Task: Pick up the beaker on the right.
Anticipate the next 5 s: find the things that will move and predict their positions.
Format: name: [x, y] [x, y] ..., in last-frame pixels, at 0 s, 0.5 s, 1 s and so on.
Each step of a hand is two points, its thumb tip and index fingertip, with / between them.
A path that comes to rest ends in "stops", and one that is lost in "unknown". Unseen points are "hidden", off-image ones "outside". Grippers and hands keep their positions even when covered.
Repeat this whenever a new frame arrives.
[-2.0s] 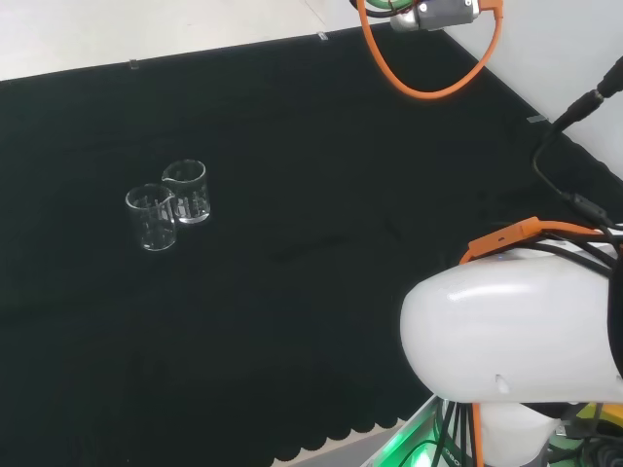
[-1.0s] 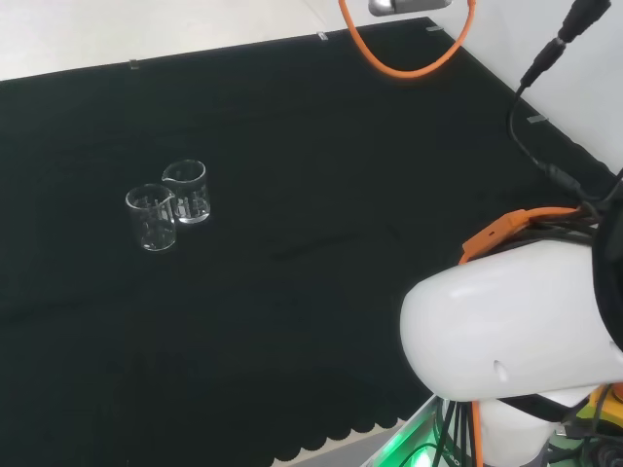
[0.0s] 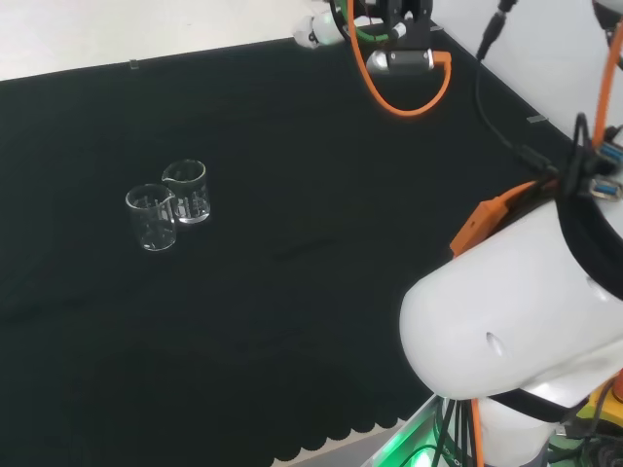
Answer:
white and black robot hand: [296, 35]/[305, 0] [289, 62]/[296, 27] [278, 91]/[283, 58] [261, 121]/[265, 89] [247, 144]/[250, 110] [241, 165]/[237, 123] [235, 178]/[225, 133] [227, 182]/[216, 137] [218, 183]/[209, 136] [210, 186]/[200, 139] [204, 189]/[191, 142]

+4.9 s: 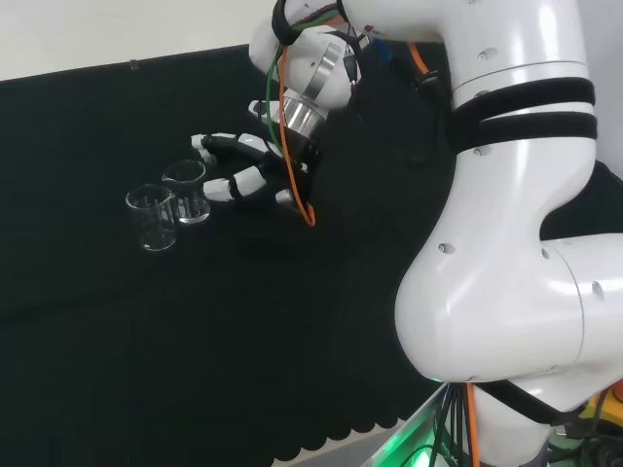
white and black robot hand: [205, 189]/[193, 141] [197, 191]/[182, 145] [192, 193]/[174, 148] [190, 196]/[171, 150] [187, 197]/[169, 154] [189, 196]/[171, 152] [186, 196]/[168, 154] [176, 199]/[159, 158] [173, 199]/[158, 162] [171, 204]/[160, 177] [171, 197]/[162, 171]

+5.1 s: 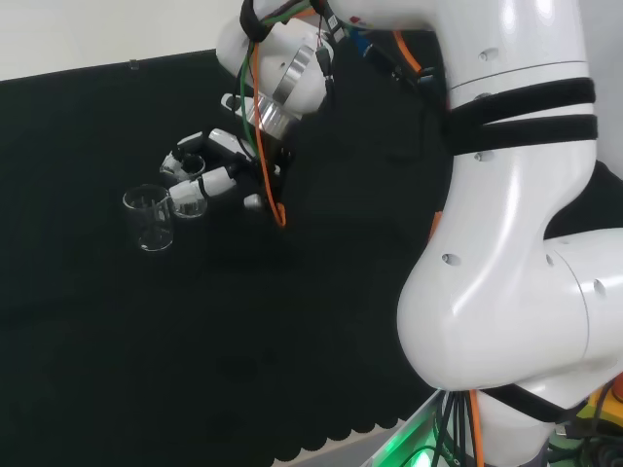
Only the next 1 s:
clear glass beaker: [186, 186] [192, 170] [198, 160]
white and black robot hand: [171, 195]/[163, 168] [178, 179]/[167, 152] [184, 169]/[173, 142]

